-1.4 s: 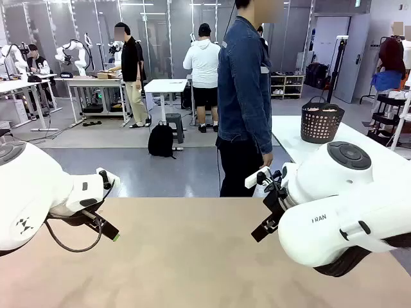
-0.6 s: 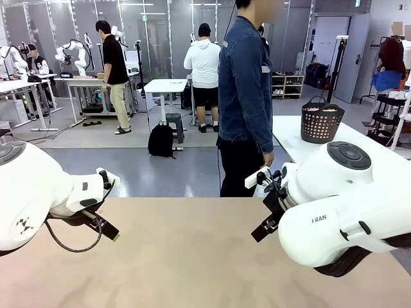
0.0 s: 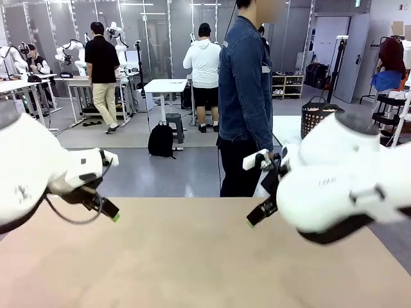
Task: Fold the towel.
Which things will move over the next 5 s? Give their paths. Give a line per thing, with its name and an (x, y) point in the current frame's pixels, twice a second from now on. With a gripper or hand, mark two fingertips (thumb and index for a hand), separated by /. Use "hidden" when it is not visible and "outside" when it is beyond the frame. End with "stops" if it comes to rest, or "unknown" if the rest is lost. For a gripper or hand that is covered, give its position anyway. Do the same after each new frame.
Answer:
black perforated basket: (321, 123) (321, 123) (321, 123) (321, 123) (321, 123) (321, 123) (321, 123) (320, 123) (289, 123) (259, 133) (241, 153)
pink towel: (320, 124) (320, 124) (320, 124) (320, 124) (320, 124) (320, 124) (320, 124) (319, 124) (287, 125) (259, 135) (241, 153)
hand on the left: (270, 164)/(263, 168) (269, 164)/(263, 168) (269, 164)/(262, 168) (271, 162)/(263, 166) (279, 152)/(271, 157) (287, 142)/(279, 148) (306, 124)/(307, 132) (315, 110)/(322, 122) (271, 116)/(275, 128) (231, 118)/(235, 135) (216, 124)/(217, 144)
hand on the right: outside outside outside outside outside outside outside outside (259, 144)/(260, 151) (259, 112)/(265, 116) (246, 129)/(252, 133)
robot's left gripper: (116, 219)/(94, 207) (87, 163)/(74, 174) outside outside outside stops
robot's right gripper: (272, 211)/(250, 224) (290, 180)/(278, 176) (369, 174)/(383, 150) outside outside stops

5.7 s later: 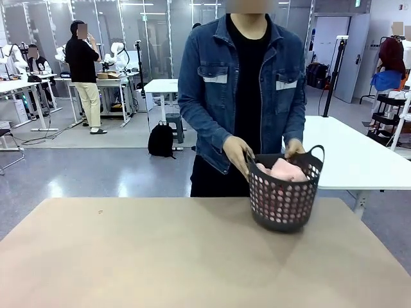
black perforated basket: (283, 191) (295, 202) stops
pink towel: (282, 191) (292, 201) (296, 198) (298, 190) (300, 183) (274, 104) (241, 133) (209, 193) (197, 214) (200, 210) (191, 207)
hand on the left: (253, 156)/(250, 177) (264, 162)/(258, 184) (247, 165)/(243, 184) (224, 168)/(224, 183) (201, 170)/(204, 182) (196, 155)/(201, 168) (195, 151)/(197, 163) (194, 151)/(191, 161) (196, 148)/(191, 158) (199, 144)/(195, 154) (167, 142)/(163, 150)
hand on the right: (287, 156)/(297, 162) (301, 167)/(309, 173) (303, 161)/(312, 168) (303, 151)/(313, 160) (302, 141)/(314, 151) (300, 52)/(307, 65) (265, 76)/(269, 88) (222, 133)/(223, 143) (206, 153)/(206, 161) (209, 148)/(208, 155) (224, 163)/(225, 170)

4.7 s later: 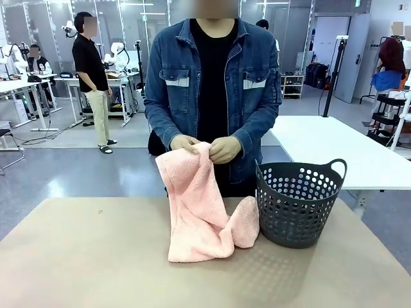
pink towel: (201, 209) (185, 206) (180, 204) (178, 201) (176, 199) (175, 200) (174, 202) (173, 191) (175, 182) (180, 180) (184, 181)
hand on the left: (200, 142)/(197, 153) (145, 141)/(140, 148) (133, 142)/(129, 150) (132, 143)/(130, 153) (131, 145)/(130, 156) (123, 152)/(123, 162) (115, 161)/(114, 169) (104, 145)/(106, 154) (98, 128)/(104, 139) (102, 123)/(108, 133) (109, 123)/(112, 134)
hand on the right: (210, 146)/(209, 153) (234, 174)/(236, 182) (233, 168)/(234, 175) (226, 152)/(225, 158) (218, 137)/(216, 142) (221, 140)/(219, 146) (226, 148)/(226, 155) (238, 136)/(239, 145) (251, 124)/(250, 135) (260, 124)/(258, 134) (268, 125)/(265, 136)
robot's right gripper: outside outside outside outside outside outside outside outside outside outside (386, 130)/(406, 157)

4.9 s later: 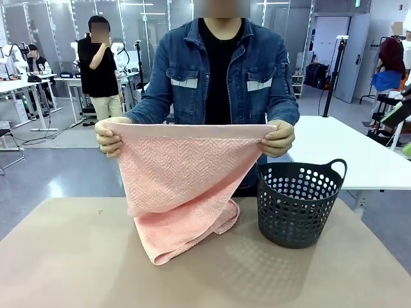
pink towel: (185, 181) (182, 182) (180, 183) (177, 184) (177, 183) (177, 182) (177, 181) (177, 181) (178, 182) stops
hand on the left: (109, 123)/(113, 133) (108, 124)/(106, 135) (106, 125)/(98, 137) (105, 126)/(91, 139) (99, 125)/(92, 137) (92, 124)/(92, 136) (90, 122)/(93, 134) (90, 121)/(94, 133) (92, 123)/(97, 136) (100, 138)/(105, 151) (127, 191)/(128, 202)
hand on the right: (269, 125)/(265, 136) (265, 125)/(263, 137) (262, 126)/(261, 137) (258, 126)/(259, 138) (259, 125)/(258, 136) (260, 124)/(257, 135) (262, 123)/(258, 133) (262, 122)/(258, 133) (260, 124)/(254, 139) (254, 139)/(244, 158) (232, 196)/(226, 216)
robot's left gripper: outside outside (12, 107)/(21, 78) (56, 115)/(67, 81) (85, 134)/(97, 105) (100, 147)/(111, 120) (111, 151)/(118, 131) (114, 149)/(118, 139) (113, 144)/(114, 142) (113, 147)/(113, 146) (113, 147)/(113, 146)
robot's right gripper: (388, 127)/(407, 153) (388, 125)/(408, 151) (345, 105)/(364, 135) (287, 92)/(300, 122) (260, 98)/(269, 126) (243, 109)/(249, 135) (237, 128)/(243, 152) (235, 146)/(237, 154) (236, 150)/(236, 152) stops

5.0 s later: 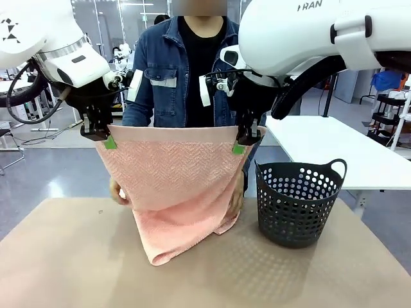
pink towel: (179, 184) (178, 184) (178, 183) (179, 182) (178, 177) (178, 174) (179, 175) (178, 178) stops
hand on the left: (127, 191)/(128, 202) (157, 180)/(161, 190) (186, 168)/(194, 178) (166, 147)/(172, 156) (142, 116)/(144, 127) (125, 107)/(125, 119) (116, 114)/(112, 125) (87, 119)/(71, 142) (89, 121)/(83, 135) (91, 122)/(91, 131) (92, 121)/(94, 133)
hand on the right: (232, 196)/(226, 216) (232, 177)/(225, 192) (231, 158)/(223, 168) (234, 125)/(227, 133) (233, 112)/(227, 118) (240, 112)/(238, 120) (252, 114)/(256, 125) (261, 124)/(277, 150) (261, 125)/(265, 139) (261, 124)/(258, 131) (263, 121)/(261, 127)
robot's left gripper: (113, 147)/(113, 146) (113, 147)/(113, 146) (113, 147)/(113, 146) (113, 147)/(113, 146) (113, 147)/(113, 146) (113, 147)/(113, 146) (113, 147)/(113, 146) (113, 147)/(113, 146) (113, 147)/(113, 146) (112, 149)/(114, 144) (104, 147)/(111, 127)
robot's right gripper: (236, 152)/(236, 153) (236, 152)/(236, 153) (236, 152)/(236, 153) (236, 152)/(236, 153) (236, 152)/(236, 153) (236, 152)/(236, 153) (236, 152)/(236, 153) (236, 152)/(236, 153) (236, 152)/(236, 153) (236, 152)/(236, 153) (237, 133)/(240, 155)

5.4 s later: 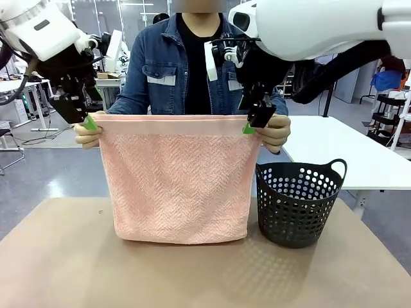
pink towel: (179, 177) (181, 175) (181, 175) (181, 174) (181, 173) (180, 173) (179, 172) (179, 173) (178, 172) (177, 163) (177, 157)
hand on the left: (103, 114)/(101, 128) (106, 113)/(101, 125) (98, 115)/(98, 124) (97, 114)/(97, 124) (96, 112)/(97, 124) (96, 111)/(97, 123) (93, 109)/(97, 121) (96, 139)/(100, 154) (119, 205)/(116, 219) (123, 193)/(120, 206) (126, 182)/(127, 199)
hand on the right: (263, 116)/(258, 125) (268, 115)/(262, 121) (266, 113)/(260, 121) (265, 111)/(259, 119) (265, 109)/(259, 117) (265, 107)/(258, 116) (265, 107)/(256, 114) (261, 135)/(256, 151) (247, 202)/(248, 218) (244, 191)/(237, 207) (243, 178)/(238, 192)
robot's left gripper: (91, 129)/(100, 99) (94, 132)/(103, 102) (111, 130)/(119, 102) (118, 138)/(124, 120) (117, 133)/(120, 127) (119, 131)/(120, 128) stops
robot's right gripper: (243, 108)/(247, 134) (241, 107)/(246, 136) (239, 105)/(242, 131) (235, 119)/(238, 140) (235, 124)/(237, 139) (234, 130)/(234, 134) stops

